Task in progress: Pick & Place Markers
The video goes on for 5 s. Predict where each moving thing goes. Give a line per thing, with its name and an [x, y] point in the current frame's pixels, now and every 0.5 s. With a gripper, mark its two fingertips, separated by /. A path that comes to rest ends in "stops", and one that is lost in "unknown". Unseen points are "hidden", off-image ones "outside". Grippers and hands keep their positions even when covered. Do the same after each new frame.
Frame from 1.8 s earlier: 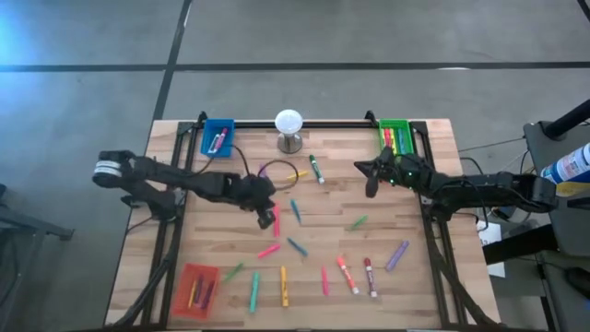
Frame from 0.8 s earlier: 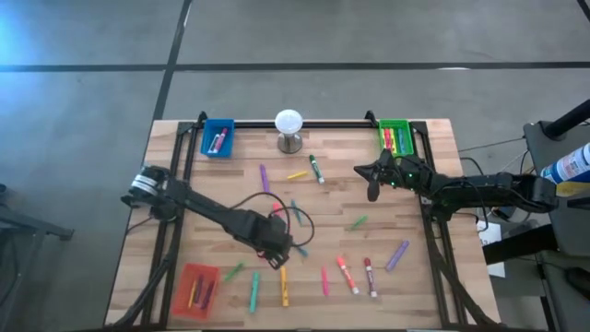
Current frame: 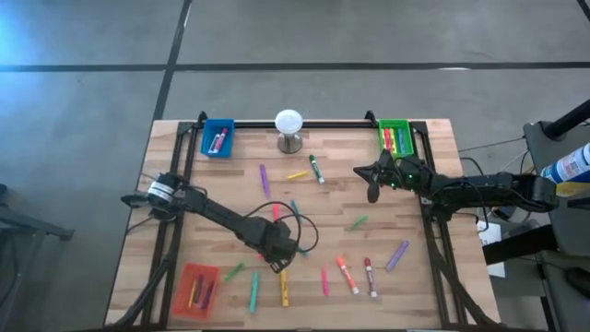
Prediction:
pink crayon: hidden [263, 253] hidden hidden hidden hidden hidden [206, 294] stops
robot's left gripper: [268, 246]/[272, 252] [261, 249]/[262, 250] [234, 260]/[236, 262] [203, 288]/[206, 289] [200, 287]/[204, 289] [210, 276]/[214, 279] [261, 237]/[265, 240] [252, 259]/[256, 262] [242, 261]/[246, 265] [239, 263]/[242, 266] [241, 260]/[242, 261]

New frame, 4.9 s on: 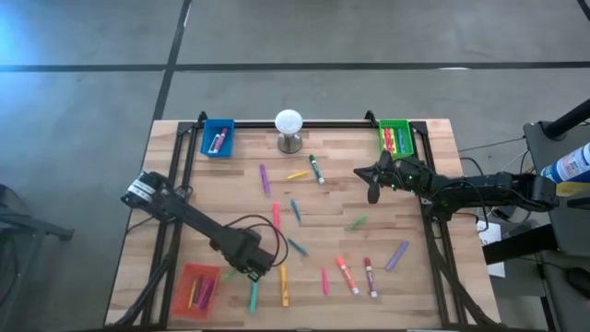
green crayon: [232, 272] [235, 261] hidden hidden hidden hidden hidden [192, 290] stops
robot's left gripper: [240, 263]/[241, 263] [228, 258]/[229, 259] [194, 285]/[195, 285] [190, 281]/[194, 282] [217, 269]/[222, 271] [264, 231]/[269, 233] [268, 229]/[273, 232] [270, 227]/[276, 229] [273, 226]/[278, 228] [274, 226]/[280, 228] [265, 229]/[270, 231]

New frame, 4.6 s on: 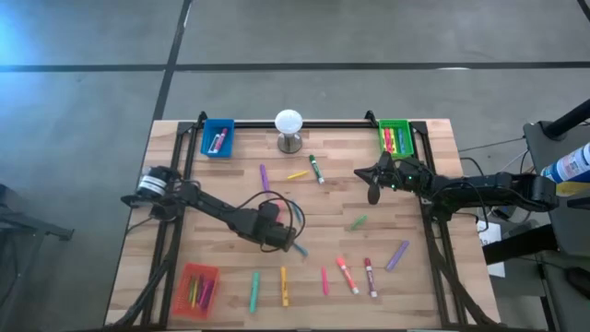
pink highlighter: [277, 218] [278, 211] [283, 202] [303, 185] [305, 184] [307, 182] [321, 175] [352, 160] [382, 145] hidden hidden
robot's left gripper: [273, 226]/[278, 228] [263, 230]/[266, 232] [284, 209]/[286, 212] [301, 193]/[301, 196] [307, 189]/[307, 192] [307, 188]/[307, 191] [310, 189]/[310, 194] [302, 188]/[302, 195] [295, 191]/[295, 198] stops
robot's right gripper: [354, 172]/[354, 172] [354, 172]/[354, 172] [351, 176]/[351, 176] [344, 180]/[344, 174] [315, 181]/[315, 172] [308, 184]/[307, 177] [306, 181]/[306, 179] [323, 164]/[324, 161] [380, 124]/[383, 124] [393, 125]/[396, 125] [396, 135]/[402, 134]

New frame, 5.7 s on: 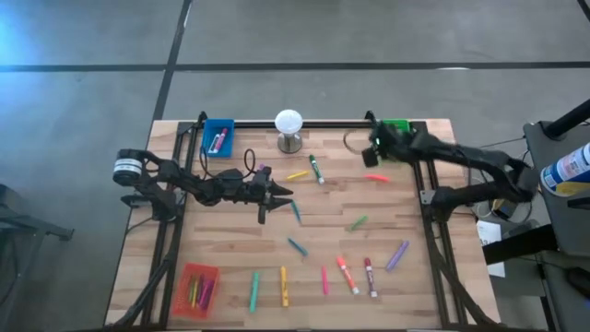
orange-capped white marker: [348, 276] [348, 276] [348, 276] hidden hidden hidden [326, 249] [320, 215] [315, 198] [312, 189] [312, 188]
robot's left gripper: [292, 193]/[292, 200] [293, 188]/[293, 188] [292, 186]/[292, 186] [291, 187]/[291, 187] [290, 188]/[290, 188] [289, 190]/[289, 190] [287, 193]/[287, 193] [297, 187]/[298, 191] [306, 183]/[306, 188] [310, 186]/[310, 191] [314, 182]/[315, 187]
robot's right gripper: [383, 148]/[383, 148] [358, 183]/[358, 183] [355, 213]/[357, 211] [348, 264]/[354, 257] [346, 284]/[353, 277] [352, 286]/[354, 283] [331, 257]/[331, 254] [319, 222]/[318, 218] [313, 204]/[313, 200] [311, 197]/[311, 194] [311, 200]/[310, 196]

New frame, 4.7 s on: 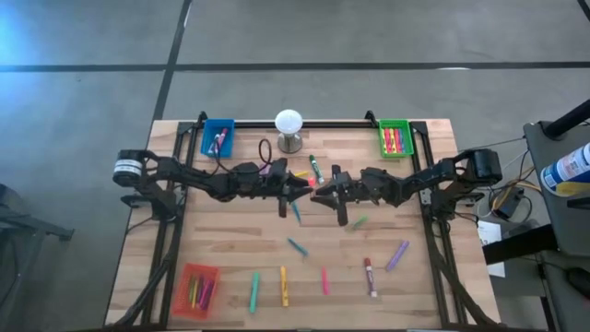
orange-capped white marker: [312, 188] [312, 188] [293, 172] [257, 149] [221, 141] [221, 140] [224, 141] [220, 141] [218, 143] hidden hidden
robot's left gripper: [312, 184]/[312, 189] [314, 183]/[315, 186] [307, 165]/[308, 167] [265, 140]/[267, 142] [238, 123]/[240, 124] [233, 124]/[236, 126] [231, 124]/[234, 125] [222, 129]/[224, 130] [219, 124]/[224, 126] [234, 127]/[236, 128] [271, 159]/[271, 159]
robot's right gripper: [310, 198]/[310, 195] [311, 201]/[310, 196] [311, 203]/[311, 194] [312, 205]/[312, 197] [313, 206]/[312, 198] [313, 206]/[312, 198] [313, 206]/[312, 198] [313, 206]/[312, 199] [313, 206]/[312, 199] [313, 204]/[313, 198] [316, 190]/[318, 184]

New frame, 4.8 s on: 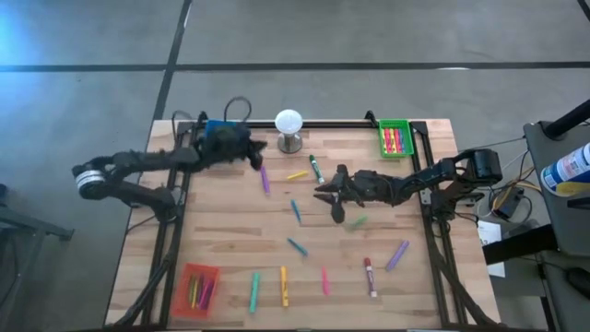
robot's left gripper: [266, 143]/[266, 143] [267, 165]/[267, 165] [267, 167]/[267, 167] [267, 167]/[267, 167] [267, 168]/[267, 168] [267, 167]/[267, 168] [267, 171]/[267, 171] [268, 169]/[268, 169] [269, 168]/[269, 168] [270, 165]/[270, 165] [279, 177]/[279, 177]
robot's right gripper: [313, 195]/[314, 191] [325, 191]/[331, 183] [355, 230]/[356, 216] [353, 234]/[352, 225] [348, 230]/[348, 230] [349, 229]/[349, 228] [360, 236]/[361, 230] [358, 236]/[359, 229] [354, 236]/[355, 230] stops

